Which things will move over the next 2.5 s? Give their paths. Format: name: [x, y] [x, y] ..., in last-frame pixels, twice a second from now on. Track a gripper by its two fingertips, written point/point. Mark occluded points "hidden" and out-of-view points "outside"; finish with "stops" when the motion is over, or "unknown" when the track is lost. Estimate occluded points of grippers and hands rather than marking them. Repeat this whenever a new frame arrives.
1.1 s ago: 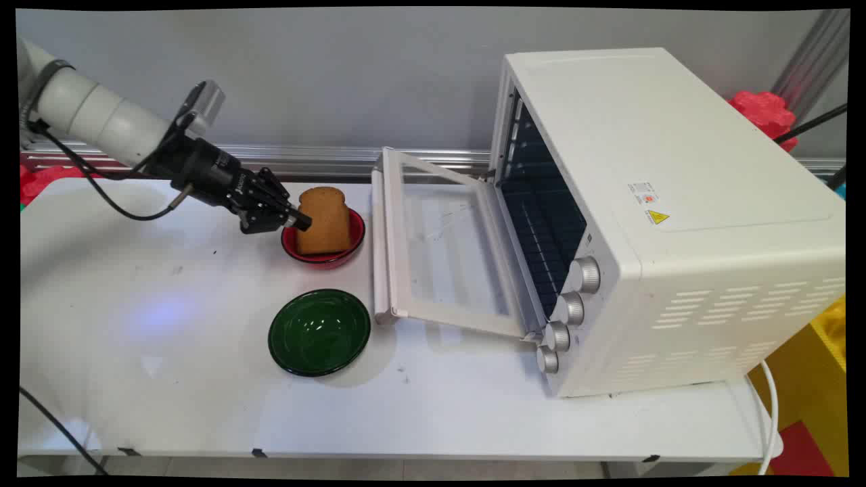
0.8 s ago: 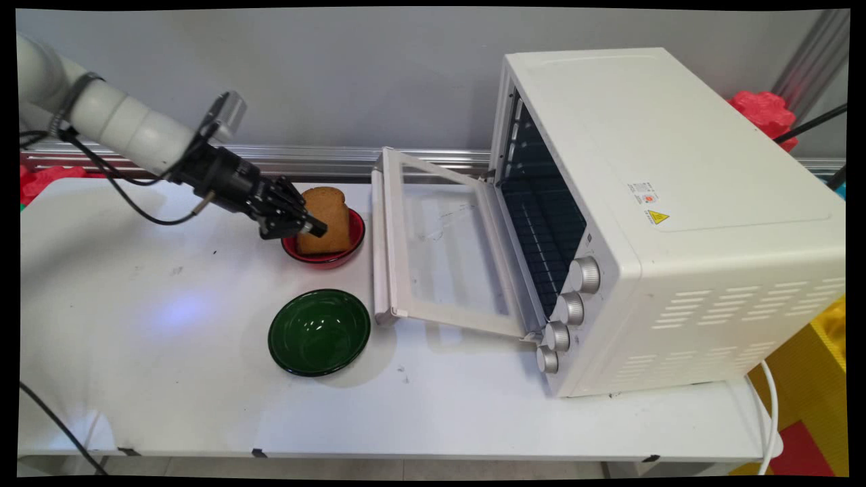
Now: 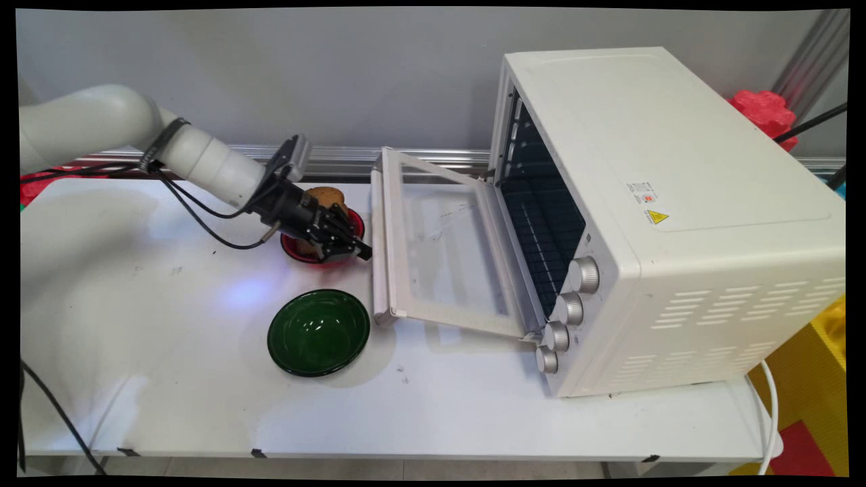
white oven door with glass window: [441, 243] [441, 243] [441, 242] [447, 234] [456, 225] [464, 218]
black robot gripper: [367, 257]/[369, 252] [375, 259]/[378, 254] [384, 256]/[387, 250] [399, 238]/[402, 233] [413, 220]/[416, 215] [428, 207]/[430, 202]

